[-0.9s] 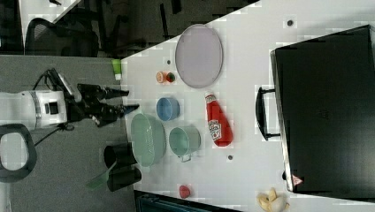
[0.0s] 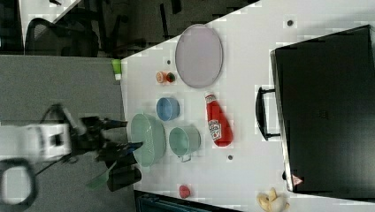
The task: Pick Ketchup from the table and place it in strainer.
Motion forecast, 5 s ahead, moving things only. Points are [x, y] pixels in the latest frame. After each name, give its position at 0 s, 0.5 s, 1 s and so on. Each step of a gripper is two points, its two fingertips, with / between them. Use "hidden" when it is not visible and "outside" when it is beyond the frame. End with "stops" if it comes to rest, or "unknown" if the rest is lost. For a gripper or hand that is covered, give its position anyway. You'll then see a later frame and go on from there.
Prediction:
red ketchup bottle: [219, 122] [219, 122] [219, 122] [218, 121] [218, 121] [192, 118] [161, 115] [144, 122] [136, 135] [132, 146] [146, 144]
black robot gripper: [127, 124]/[142, 144] [161, 120]/[172, 133] [195, 117]/[201, 121] [211, 119]/[217, 121] [221, 121]/[228, 124] [196, 120]/[204, 121] [165, 117]/[173, 117] [149, 124]/[155, 124] [141, 137]/[146, 138] [137, 147]/[141, 148] [147, 145]/[151, 147]

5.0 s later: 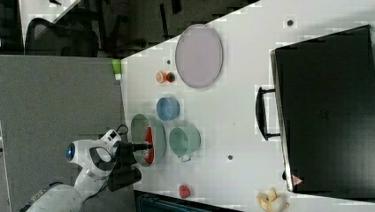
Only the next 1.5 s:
black robot gripper: [148, 145]/[152, 146] [140, 132]/[147, 139] [131, 118]/[142, 132] [122, 105]/[137, 124]

